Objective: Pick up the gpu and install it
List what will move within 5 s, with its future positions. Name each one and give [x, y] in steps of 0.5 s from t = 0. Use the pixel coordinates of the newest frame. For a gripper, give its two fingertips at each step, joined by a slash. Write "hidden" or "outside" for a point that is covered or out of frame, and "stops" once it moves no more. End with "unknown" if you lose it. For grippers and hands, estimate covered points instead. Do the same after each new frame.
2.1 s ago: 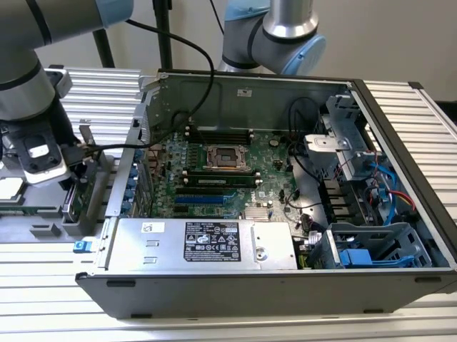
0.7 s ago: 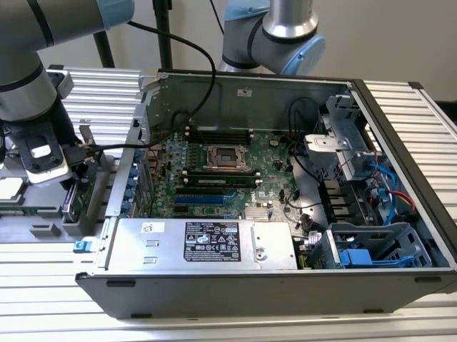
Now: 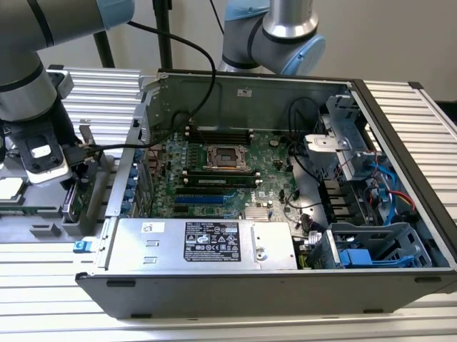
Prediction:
gripper: [98, 185]/[46, 182] [75, 188]/[75, 188] stops

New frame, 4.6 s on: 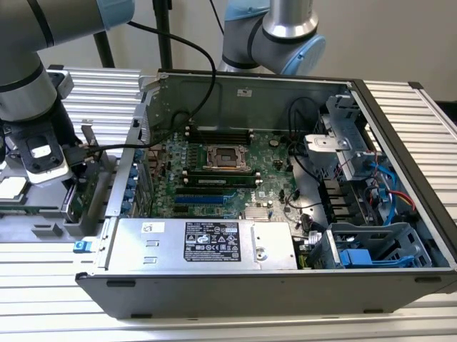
green graphics card: [81, 186] [81, 184] [80, 183] [79, 181] [79, 179] [78, 179] [78, 178] [78, 178] [78, 177] [77, 175] [76, 173]
gripper: [75, 188]/[75, 188] [75, 187]/[75, 187] [73, 185]/[73, 185] [72, 183]/[72, 183] [72, 181]/[72, 181] [71, 180]/[71, 180] [71, 180]/[71, 180] [71, 180]/[71, 180] [71, 179]/[71, 179] [70, 178]/[70, 178] [69, 176]/[69, 176]

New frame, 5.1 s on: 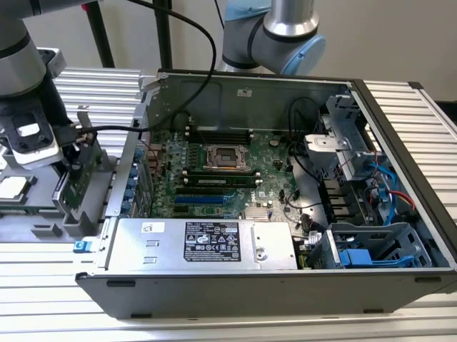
green graphics card: [76, 172] [75, 171] [74, 170] [74, 170] [74, 170] [73, 167] [72, 165] [71, 162] [70, 161] stops
gripper: [69, 175]/[69, 175] [68, 173]/[68, 173] [67, 173]/[67, 173] [67, 173]/[67, 173] [67, 172]/[67, 172] [66, 171]/[66, 171] [65, 168]/[65, 168] [64, 166]/[64, 166] [63, 164]/[63, 164] [63, 162]/[63, 162] [63, 160]/[63, 160]

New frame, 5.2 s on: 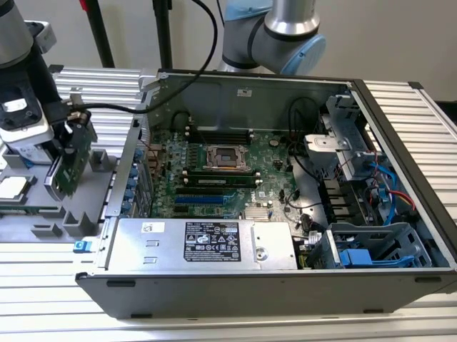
green graphics card: [69, 157] [68, 153] [66, 150] [65, 147] [65, 145] [64, 144] [64, 143] [62, 140] [61, 135] [60, 134] [59, 132]
gripper: [62, 159]/[62, 159] [61, 156]/[61, 156] [59, 153]/[59, 153] [58, 150]/[58, 150] [57, 148]/[57, 148] [57, 148]/[57, 148] [56, 147]/[56, 147] [55, 144]/[55, 144] [53, 140]/[53, 140] [51, 137]/[51, 137] [51, 137]/[51, 137]

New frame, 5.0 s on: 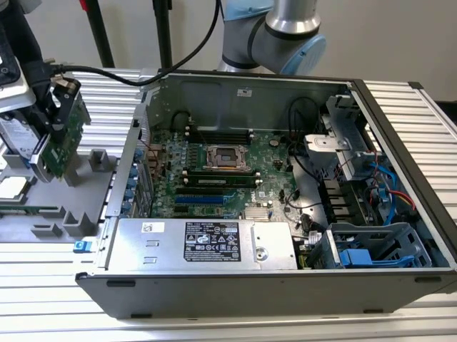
green graphics card: [59, 132] [58, 130] [57, 128] [56, 126] [55, 123] [53, 119] [52, 117] [51, 114] [50, 112] [49, 108] [48, 105]
gripper: [51, 137]/[51, 137] [51, 136]/[51, 136] [50, 134]/[50, 134] [49, 131]/[49, 131] [47, 129]/[47, 129] [46, 126]/[46, 126] [45, 123]/[45, 123] [44, 121]/[44, 121] [43, 119]/[43, 119] [41, 116]/[41, 116] [40, 113]/[40, 113]

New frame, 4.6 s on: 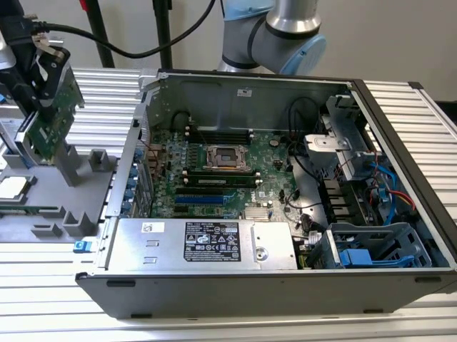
green graphics card: [49, 108] [48, 105] [47, 102] [46, 100] [45, 98] [44, 97] [43, 95] [42, 93] [41, 91] [40, 90] [39, 88]
gripper: [41, 115]/[41, 115] [40, 113]/[40, 113] [39, 110]/[39, 110] [38, 108]/[38, 108] [37, 106]/[37, 106] [36, 104]/[36, 104] [35, 102]/[35, 102] [34, 100]/[34, 100] [33, 97]/[33, 97] [32, 96]/[32, 96] [31, 94]/[31, 94]

